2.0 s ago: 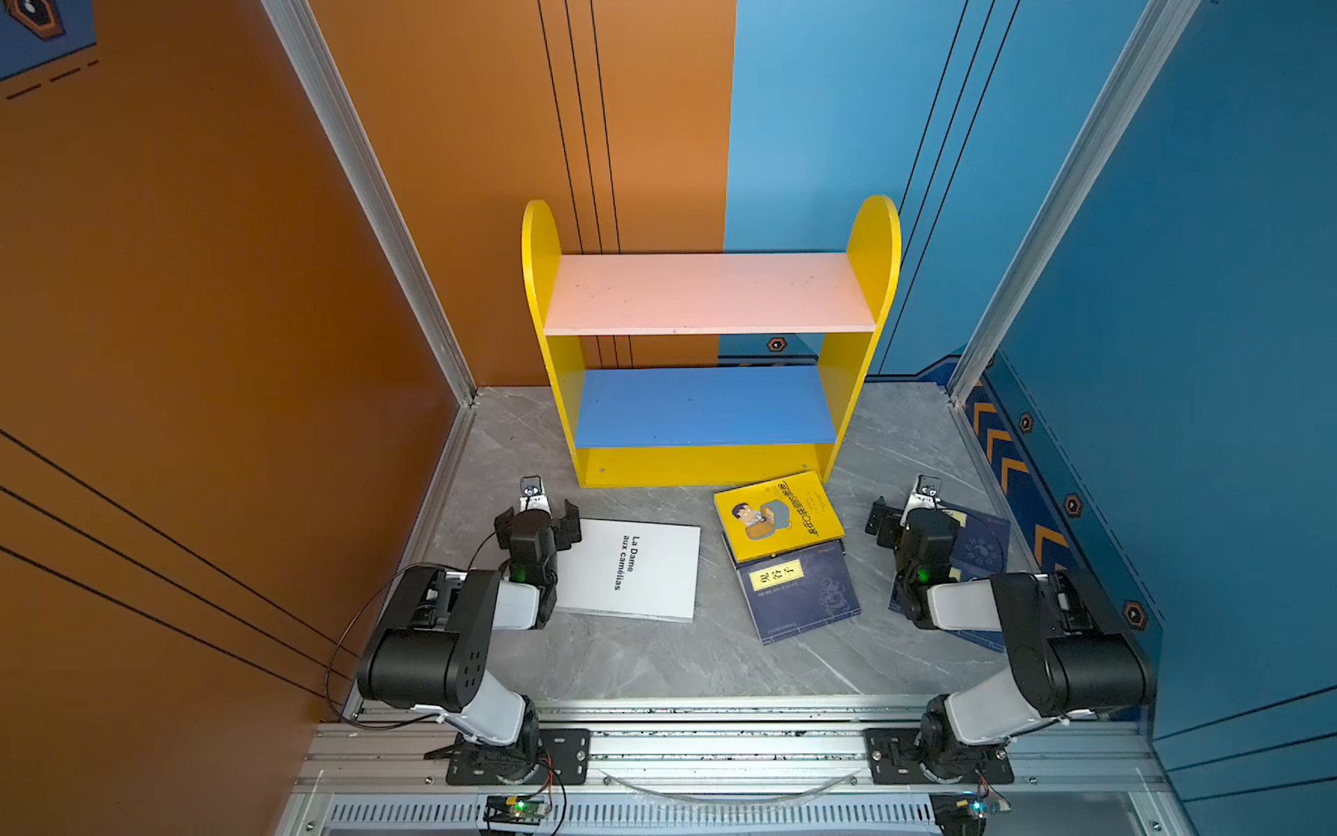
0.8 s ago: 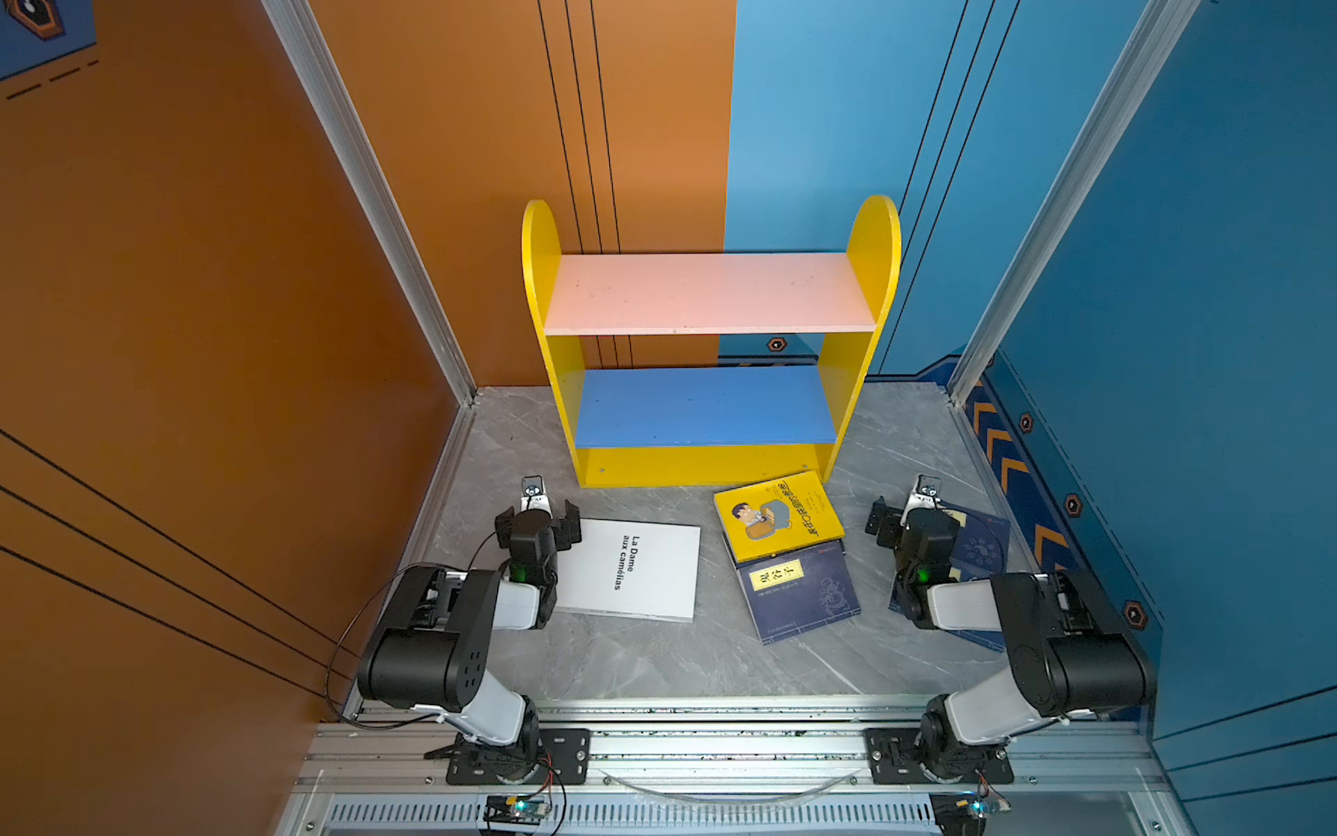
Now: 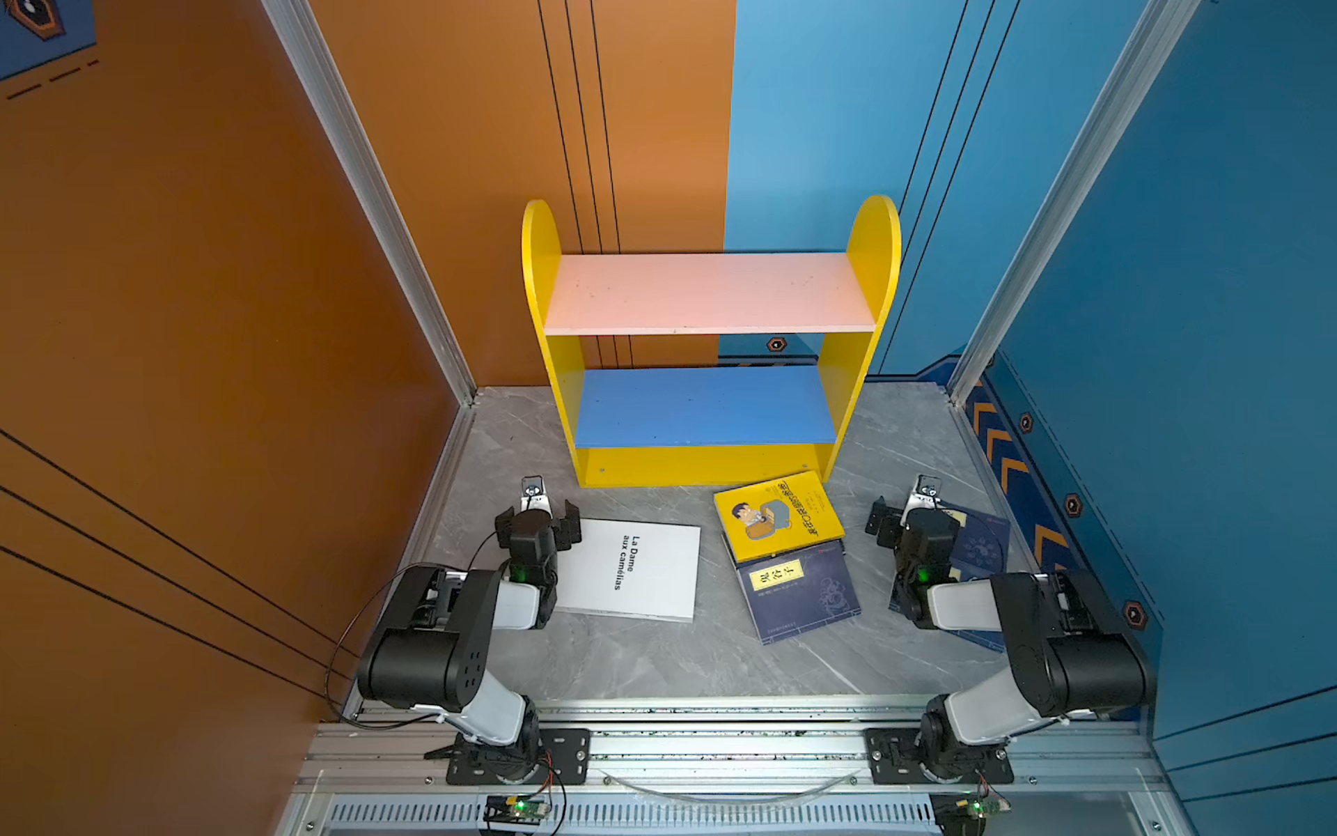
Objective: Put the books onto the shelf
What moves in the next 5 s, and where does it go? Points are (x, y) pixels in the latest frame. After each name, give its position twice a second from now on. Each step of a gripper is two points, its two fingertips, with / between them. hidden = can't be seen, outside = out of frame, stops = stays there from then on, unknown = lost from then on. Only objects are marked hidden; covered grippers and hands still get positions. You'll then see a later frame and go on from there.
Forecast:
white book: (621, 568) (621, 568) (621, 568) (621, 568) (621, 568) (621, 568) (621, 568) (621, 568) (621, 566) (625, 556) (660, 543)
robot's left gripper: (515, 509)/(566, 504) (508, 504)/(560, 498) (502, 463)/(557, 450) (590, 498)/(636, 480) (632, 550)/(680, 538) (573, 546)/(617, 519) (543, 595)/(587, 563) (527, 601)/(572, 569) (538, 600)/(578, 565) (542, 594)/(581, 559) (579, 580)/(620, 550)
robot's right gripper: (882, 500)/(935, 512) (872, 486)/(926, 493) (801, 442)/(855, 454) (708, 451)/(759, 465) (746, 505)/(787, 523) (730, 531)/(776, 558) (695, 551)/(738, 578) (673, 558)/(713, 584) (656, 560)/(696, 585) (651, 546)/(690, 566) (681, 507)/(723, 529)

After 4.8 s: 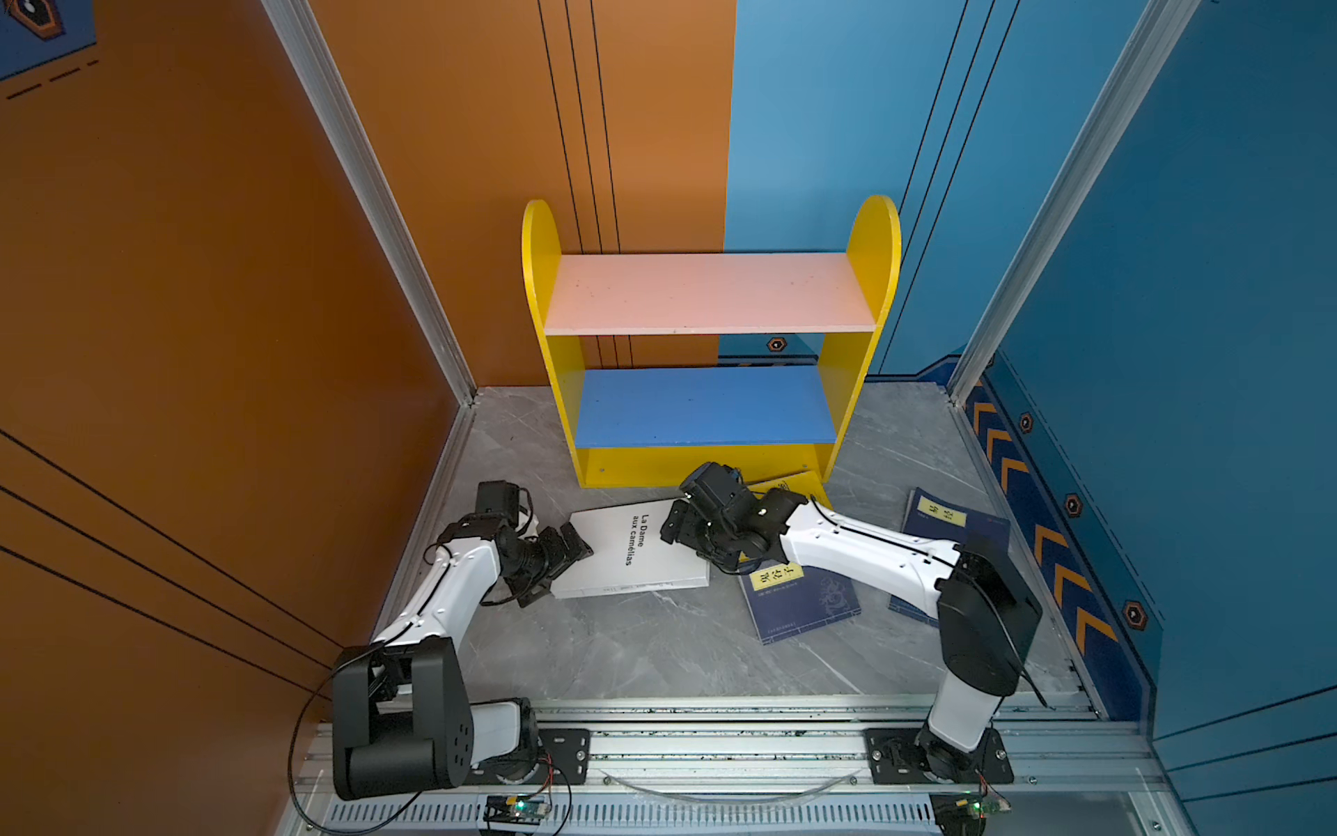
white book: (633, 548) (700, 537) (715, 536) (725, 532) (725, 525) (725, 519) (725, 513) (725, 511) (725, 509) (724, 505) (716, 518)
robot's left gripper: (555, 586)/(594, 552) (624, 574)/(667, 549) (664, 572)/(706, 549) (668, 566)/(709, 543) (669, 562)/(710, 538) (670, 558)/(710, 535) (672, 554)/(711, 531) (672, 553)/(710, 530) (673, 551)/(710, 529) (648, 547)/(683, 520) (601, 548)/(632, 513)
robot's right gripper: (661, 531)/(704, 551) (737, 509)/(776, 535) (804, 527)/(839, 560) (785, 528)/(813, 556) (778, 522)/(803, 547) (773, 513)/(798, 535) (779, 520)/(811, 541) (775, 523)/(796, 539) (773, 514)/(784, 524) (778, 505)/(786, 514) (759, 527)/(767, 535)

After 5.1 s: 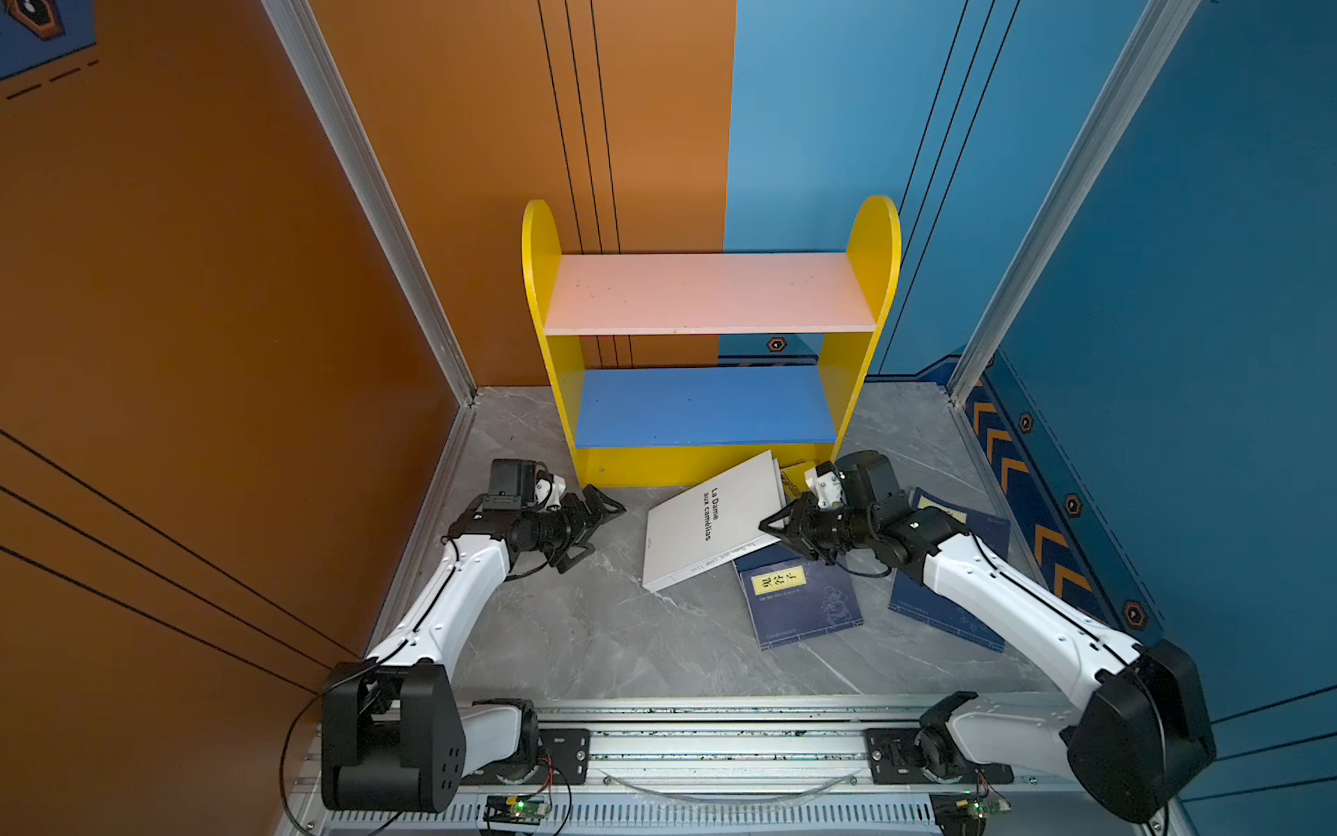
white book: (714, 520) (722, 473) (726, 434) (727, 414) (726, 402) (719, 400) (715, 402) (721, 405) (757, 409) (762, 399) (760, 398)
robot's left gripper: (594, 547)/(623, 510) (599, 534)/(621, 497) (633, 502)/(649, 465) (663, 476)/(677, 447) (664, 443)/(670, 422) (657, 428)/(659, 415) (650, 421)/(652, 411) (667, 427)/(669, 418) (712, 428)/(716, 420) (714, 417)/(718, 409) (713, 416)/(717, 407)
robot's right gripper: (761, 527)/(769, 535) (783, 490)/(788, 499) (783, 462)/(785, 472) (796, 441)/(796, 451) (794, 429)/(792, 439) (789, 423)/(787, 433) (783, 408)/(781, 433) (811, 413)/(828, 448) (847, 414)/(885, 442) (836, 419)/(874, 444) (824, 414)/(864, 438)

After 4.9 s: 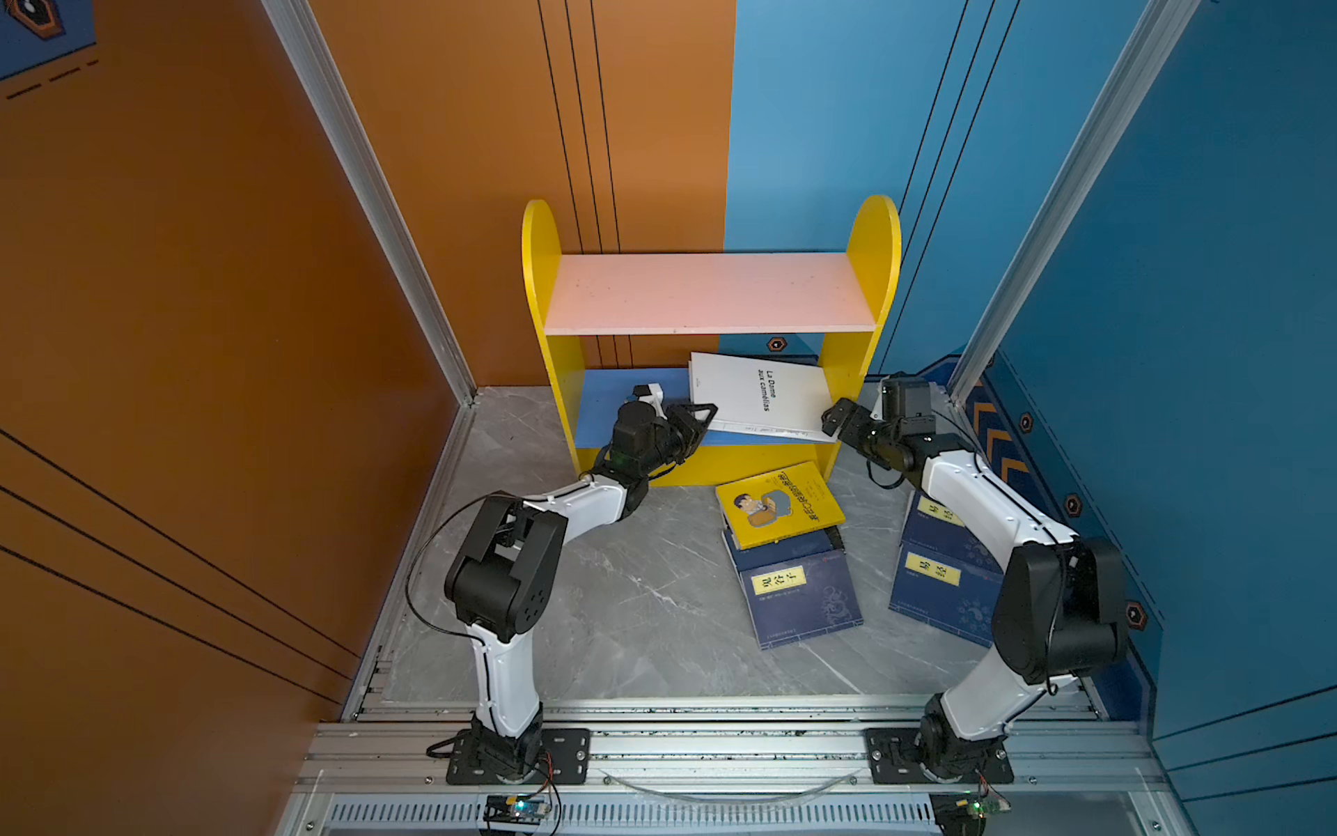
white book: (760, 397) (758, 404) (756, 410) (757, 410) (758, 410) (759, 410) (761, 410) (756, 412) (753, 415) (749, 420) (757, 454)
robot's left gripper: (713, 416)/(717, 407) (697, 434)/(716, 403) (666, 459)/(702, 428) (679, 444)/(717, 419) (689, 445)/(725, 421) (691, 443)/(728, 419) (698, 448)/(731, 425) (704, 447)/(733, 423) (702, 462)/(731, 439) (661, 456)/(688, 428) (606, 454)/(631, 423)
robot's right gripper: (825, 416)/(864, 440) (824, 419)/(863, 441) (822, 419)/(860, 441) (819, 421)/(856, 442) (817, 422)/(853, 442) (812, 422)/(843, 447) (798, 425)/(811, 456) (769, 420)/(776, 445) (749, 428)/(753, 446) (739, 440)/(742, 451) (746, 468)/(754, 478)

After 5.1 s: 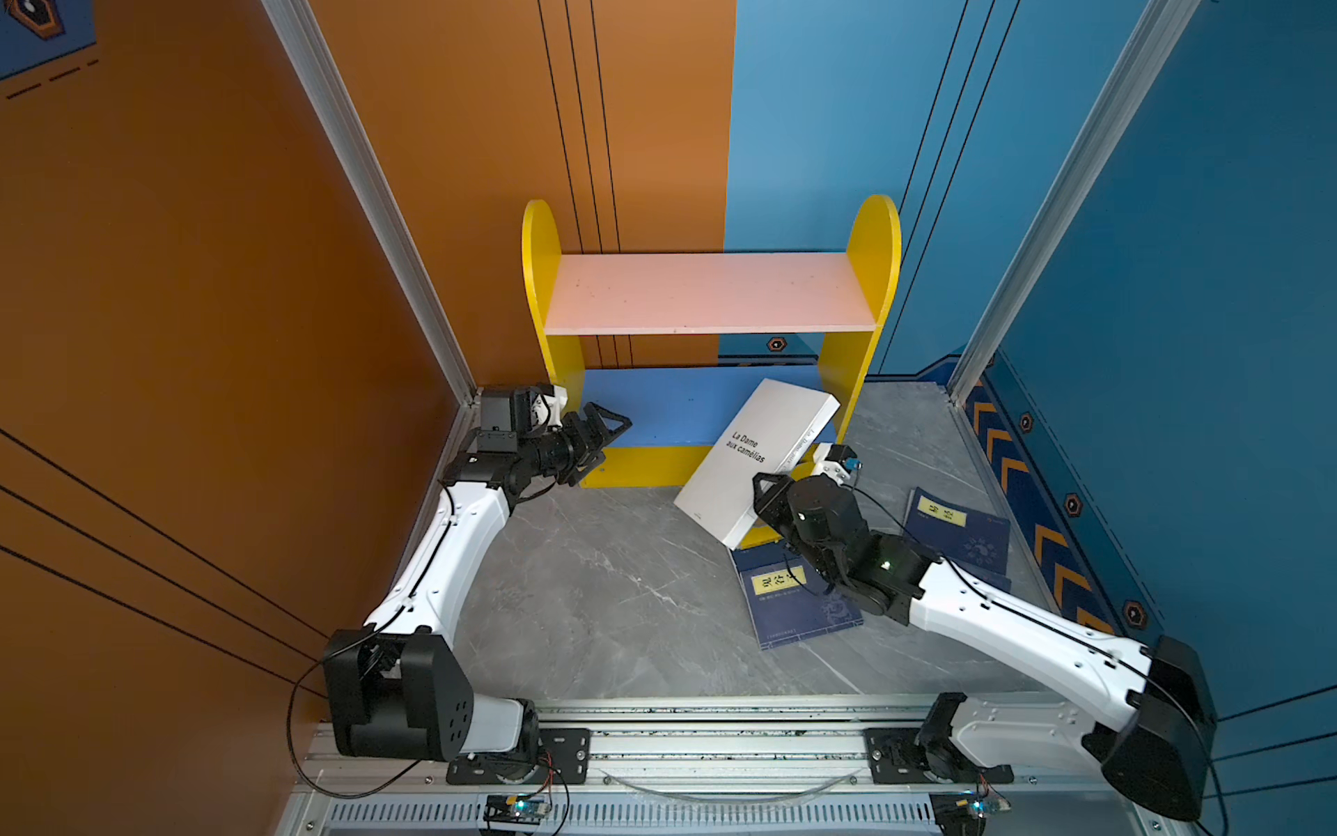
white book: (758, 462) (792, 452) (757, 446) (717, 439) (689, 433) (693, 429) stops
robot's left gripper: (605, 455)/(631, 424) (614, 458)/(638, 428) (622, 466)/(646, 434) (620, 475)/(642, 440) (594, 487)/(614, 449) (594, 490)/(614, 451) (599, 475)/(624, 439) (601, 471)/(627, 436) (605, 462)/(632, 427) stops
robot's right gripper: (758, 478)/(767, 486) (790, 467)/(805, 470) (764, 458)/(779, 454) (696, 469)/(701, 459) (680, 462)/(683, 440) (701, 478)/(715, 439) (708, 472)/(741, 434) (726, 466)/(765, 433) (737, 462)/(782, 433) (728, 485)/(782, 463) (734, 492)/(787, 480)

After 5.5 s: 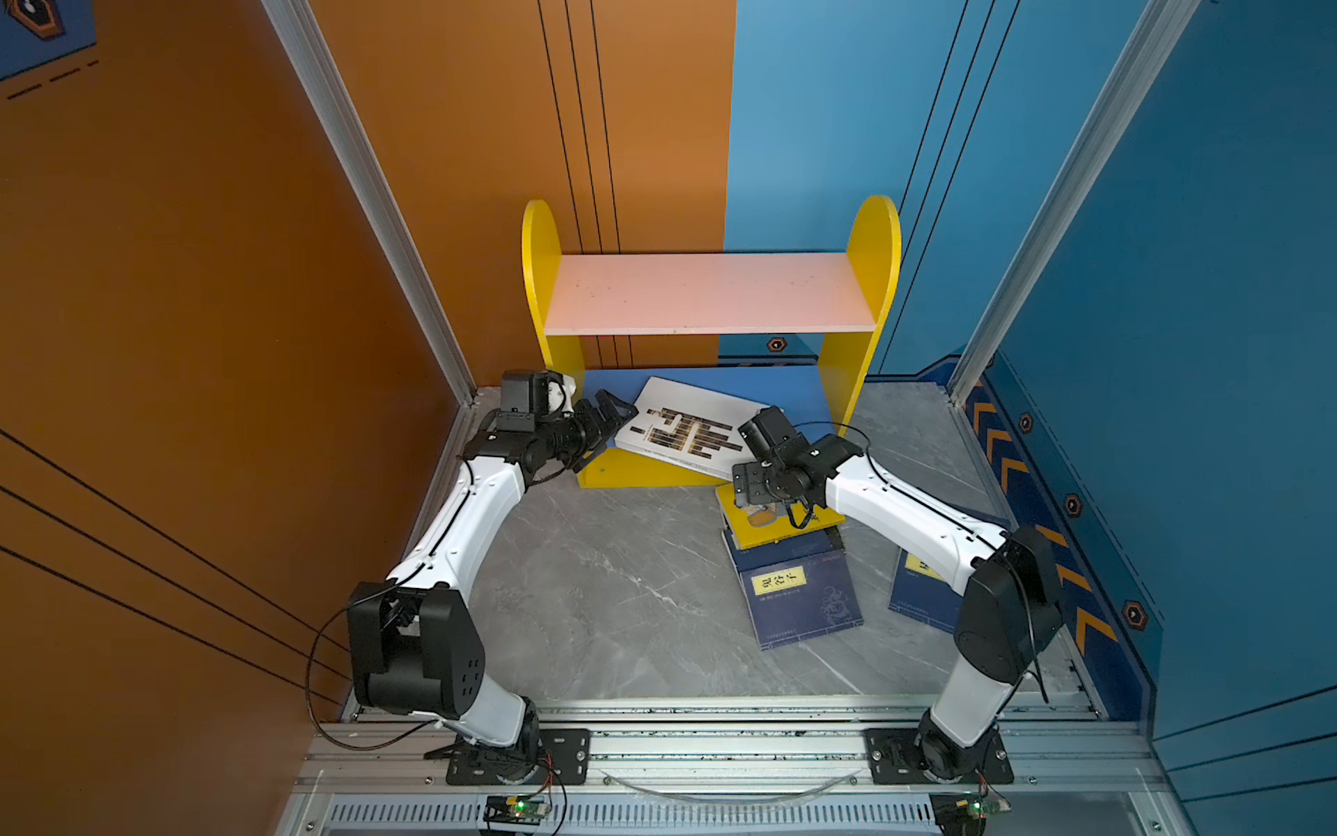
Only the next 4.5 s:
white book: (698, 428) (701, 421) (698, 422) (690, 421) (664, 415) (648, 412) stops
robot's left gripper: (607, 443)/(637, 411) (614, 442)/(649, 413) (619, 447)/(656, 420) (584, 460)/(624, 431) (541, 483)/(583, 456) (536, 494)/(581, 469) (542, 494)/(583, 466) (543, 487)/(581, 456) (533, 482)/(571, 449) (528, 480)/(566, 447)
robot's right gripper: (743, 486)/(794, 480) (748, 451)/(795, 452) (736, 441)/(783, 444) (727, 438)/(771, 443) (691, 428)/(732, 433) (678, 427)/(717, 435) (676, 423)/(716, 431) (674, 421)/(716, 429) (673, 423)/(716, 428) (688, 426)/(737, 430)

